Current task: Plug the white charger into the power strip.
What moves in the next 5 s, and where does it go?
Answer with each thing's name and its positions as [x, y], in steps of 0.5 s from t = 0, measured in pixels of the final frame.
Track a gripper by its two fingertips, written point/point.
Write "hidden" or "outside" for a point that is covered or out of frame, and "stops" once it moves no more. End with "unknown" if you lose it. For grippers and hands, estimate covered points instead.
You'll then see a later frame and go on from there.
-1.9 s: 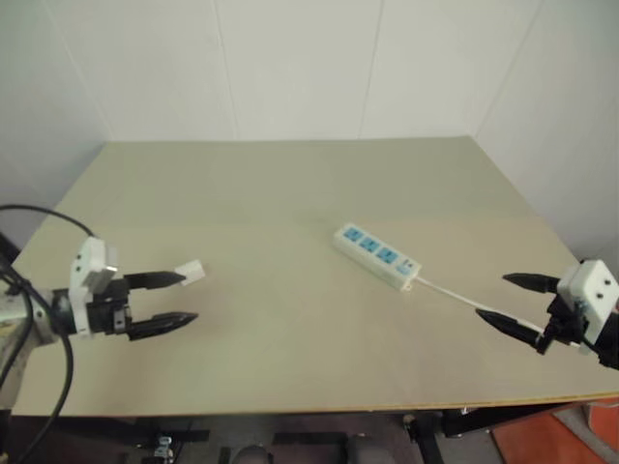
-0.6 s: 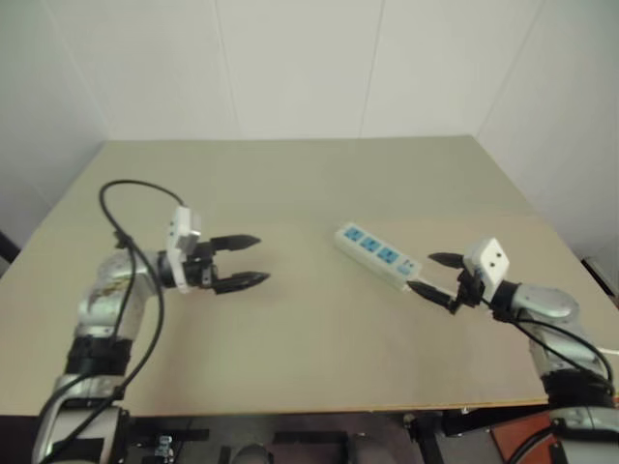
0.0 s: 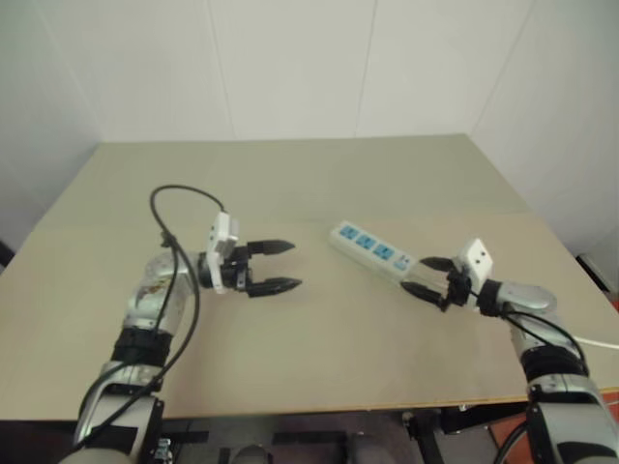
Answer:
white power strip with blue sockets: [373, 253] [374, 253] [356, 272] [338, 290] [338, 290] [336, 291] [335, 293] [329, 298] [304, 314] [295, 316] [294, 315]
left gripper: [296, 246]/[303, 281] [296, 249]/[304, 286] [298, 250]/[306, 287] [300, 251]/[308, 288] [302, 252]/[309, 289] [296, 250]/[304, 286] [287, 247]/[297, 282] [262, 232]/[278, 265] [187, 234]/[219, 257] [166, 244]/[204, 268] [159, 260]/[198, 284]
right gripper: [419, 261]/[399, 283] [407, 256]/[387, 278] [388, 269]/[372, 296] [368, 281]/[357, 313] [364, 276]/[352, 309] [365, 279]/[352, 311] [367, 284]/[352, 315] [365, 291]/[350, 323] [341, 301]/[328, 337] [333, 303]/[321, 339] [331, 302]/[319, 338]

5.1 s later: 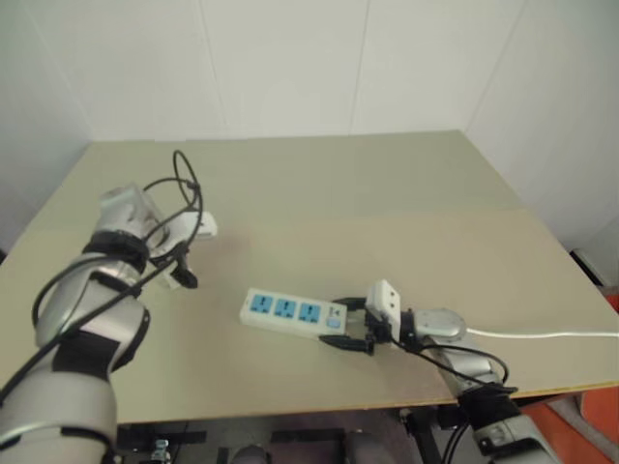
white charger: [179, 275] [179, 275] [180, 275] [268, 219] [287, 251] [289, 273] [306, 290] [310, 300] [309, 304] stops
left gripper: [158, 264]/[196, 287] [161, 264]/[202, 286] [175, 267]/[199, 278] [277, 202]/[282, 213] [297, 231]/[299, 242] [300, 253]/[299, 265] [319, 273]/[319, 286] [323, 284]/[323, 298] [322, 289]/[321, 303] stops

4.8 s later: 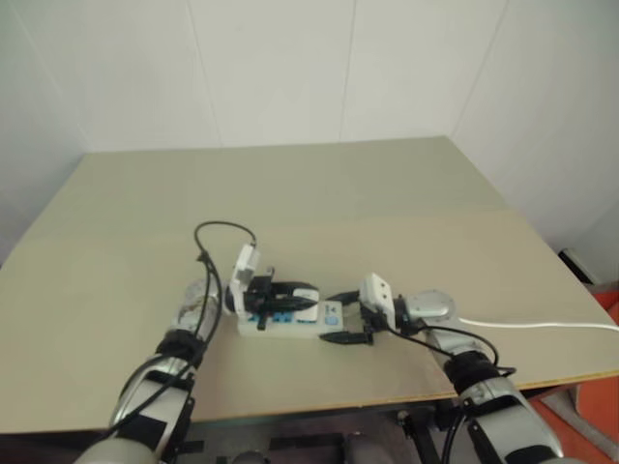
white power strip with blue sockets: [290, 319] [290, 319] [291, 320] [292, 321] [291, 322] [292, 322] [292, 322] [291, 323] [291, 323] [297, 327] [303, 330]
white charger: [306, 305] [306, 308] [307, 304] [309, 304] [309, 313] [309, 314] [309, 316] [307, 317] [307, 318] [314, 321] [321, 324]
left gripper: [318, 289]/[318, 304] [319, 292]/[318, 308] [320, 289]/[320, 304] [321, 288]/[321, 302] [322, 298]/[321, 311] [323, 299]/[322, 314] [322, 301]/[322, 316] [319, 299]/[316, 329] [285, 245]/[285, 280] [250, 222]/[254, 250] [226, 240]/[232, 265]
right gripper: [325, 299]/[319, 336] [325, 299]/[318, 337] [326, 301]/[319, 338] [327, 302]/[320, 339] [325, 303]/[319, 339] [326, 303]/[320, 340] [326, 304]/[320, 341] [325, 304]/[318, 341] [325, 306]/[319, 347] [351, 296]/[348, 340] [397, 282]/[398, 328]

